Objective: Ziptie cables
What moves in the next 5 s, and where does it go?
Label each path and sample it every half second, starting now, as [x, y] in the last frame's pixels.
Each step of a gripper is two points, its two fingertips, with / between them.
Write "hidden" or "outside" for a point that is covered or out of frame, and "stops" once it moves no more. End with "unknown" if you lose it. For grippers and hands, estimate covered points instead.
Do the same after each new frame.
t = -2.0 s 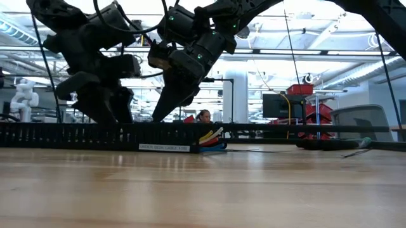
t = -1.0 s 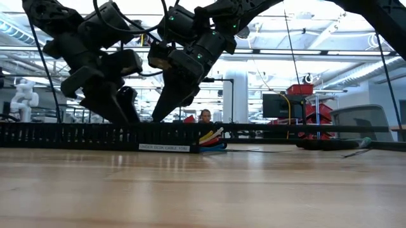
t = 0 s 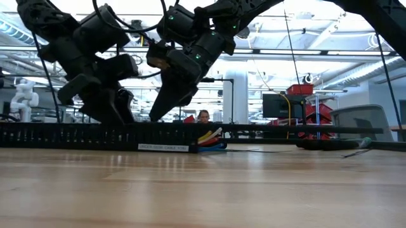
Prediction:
bundle of coloured cables: [115, 141] [117, 141] [120, 140] [122, 140] [123, 140] stops
black zip tie: [51, 82] [53, 84] [59, 84] [64, 84] [67, 83] [69, 82] [69, 82] [69, 82] stops
robot's left gripper: [136, 132]/[126, 133] [136, 132]/[128, 134] [138, 131]/[133, 131] [142, 130]/[138, 131] [146, 130]/[142, 130] [146, 129]/[143, 129] stops
robot's right gripper: [152, 116]/[154, 121] [147, 112]/[149, 118] [161, 119]/[164, 121] [167, 113]/[169, 117] [166, 120]/[170, 123] [166, 124]/[169, 125] [164, 130]/[168, 132] [162, 122]/[166, 125] [162, 123]/[166, 126] [164, 125]/[167, 127] [165, 125]/[168, 127]

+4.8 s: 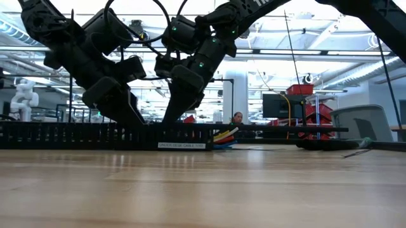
robot's left gripper: [148, 130]/[145, 131] [152, 126]/[149, 127] [156, 121]/[153, 123] [153, 111]/[150, 114] [127, 97]/[123, 94] [134, 117]/[132, 115] [141, 127]/[138, 126] [144, 129]/[142, 130] [145, 130]/[144, 132] [146, 129]/[145, 131] [152, 126]/[151, 126]
robot's right gripper: [165, 125]/[168, 127] [163, 129]/[166, 131] [162, 129]/[165, 131] [161, 129]/[164, 131] [161, 129]/[164, 131] [161, 129]/[164, 131] [161, 129]/[164, 131] [161, 130]/[164, 131] [160, 129]/[163, 131] [154, 126]/[157, 128] [158, 127]/[162, 130]

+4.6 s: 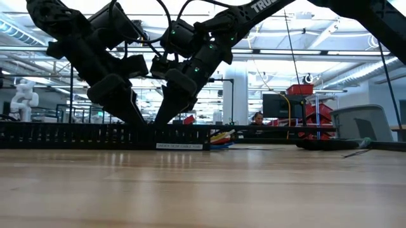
black slotted cable tray: [122, 136] [127, 137] [133, 137] [138, 138] [131, 137] stops
bundle of coloured cables: [122, 141] [129, 142] [135, 143] [141, 144] [133, 143] stops
black zip tie: [72, 84] [63, 81] [54, 79] [44, 76] [39, 76] [35, 76] [35, 76] [37, 76] [42, 76] [49, 76] [55, 77]
robot's left gripper: [146, 129]/[145, 131] [153, 126]/[153, 126] [155, 127]/[152, 125] [156, 127]/[152, 125] [147, 122]/[140, 124] [142, 120]/[135, 119] [123, 112]/[114, 109] [108, 123]/[97, 119] [120, 125]/[112, 122] [126, 126]/[119, 121] [130, 125]/[119, 114]
robot's right gripper: [153, 125]/[157, 128] [159, 128]/[163, 131] [158, 137]/[162, 141] [155, 140]/[161, 144] [148, 136]/[153, 140] stops

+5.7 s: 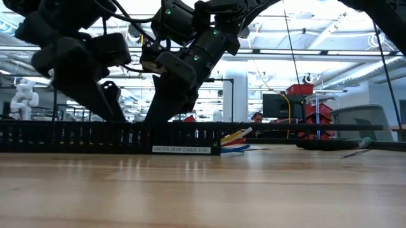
black zip tie: [56, 81] [77, 87] [76, 86] [77, 90] [73, 91] [70, 92] [67, 92] [59, 92] [65, 94] [64, 97] [63, 98]
robot's left gripper: [126, 127]/[113, 120] [145, 112]/[141, 113] [140, 127]/[131, 128] [135, 139]/[129, 144] [131, 140]/[124, 145] [129, 139]/[121, 146] [127, 124]/[120, 129] [124, 127]/[117, 133] [132, 127]/[130, 130] [131, 133]/[128, 139] [130, 134]/[127, 140]
robot's right gripper: [150, 136]/[155, 139] [150, 136]/[155, 138] [151, 136]/[156, 139] [151, 136]/[155, 138] [149, 135]/[153, 137] [139, 131]/[144, 132] [144, 133]/[149, 135] [146, 139]/[151, 141] stops

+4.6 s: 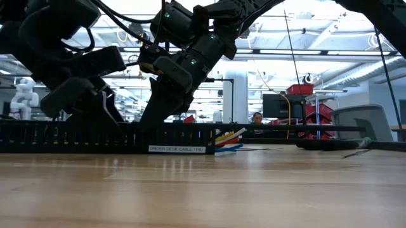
black zip tie: [63, 98] [63, 98] [62, 98] [62, 98] [61, 98] [58, 96] [55, 92] [52, 87] [48, 82] [42, 81] [36, 79]
robot's left gripper: [129, 134]/[126, 140] [130, 134]/[127, 140] [130, 133]/[127, 139] [131, 133]/[127, 139] [130, 133]/[126, 140] [133, 129]/[129, 137] [133, 131]/[127, 139] [131, 135]/[128, 142] [125, 108]/[115, 111] [107, 113]/[102, 105] [106, 116]/[104, 105]
robot's right gripper: [146, 139]/[151, 141] [147, 139]/[152, 141] [134, 132]/[140, 135] [128, 129]/[134, 131] stops

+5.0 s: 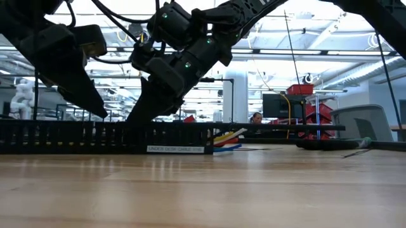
black slotted cable tray: [122, 137] [124, 137] [127, 137] [133, 137] [139, 137] [142, 137] stops
bundle of coloured cables: [125, 142] [126, 142] [129, 142] [135, 142] [141, 142] [144, 142] stops
black zip tie: [36, 79] [41, 82] [46, 85] [53, 89] [59, 93] [63, 96] [59, 95] [59, 96] [61, 94] [60, 95] [57, 96]
robot's left gripper: [106, 116]/[104, 105] [106, 116]/[102, 105] [105, 117]/[99, 106] [104, 117]/[98, 105] [117, 108]/[109, 98] [129, 123]/[123, 119] [128, 123]/[122, 119] [128, 123]/[122, 119] [128, 123]/[122, 119] [128, 123]/[121, 119] [126, 125]/[119, 122]
robot's right gripper: [129, 132]/[134, 133] [134, 137]/[141, 140] [143, 143]/[149, 144] [158, 151]/[163, 152] [176, 159]/[179, 159] [176, 160]/[179, 160] [169, 157]/[173, 159] [169, 155]/[174, 158] [171, 154]/[178, 159] [174, 146]/[179, 152] [169, 134]/[174, 143]

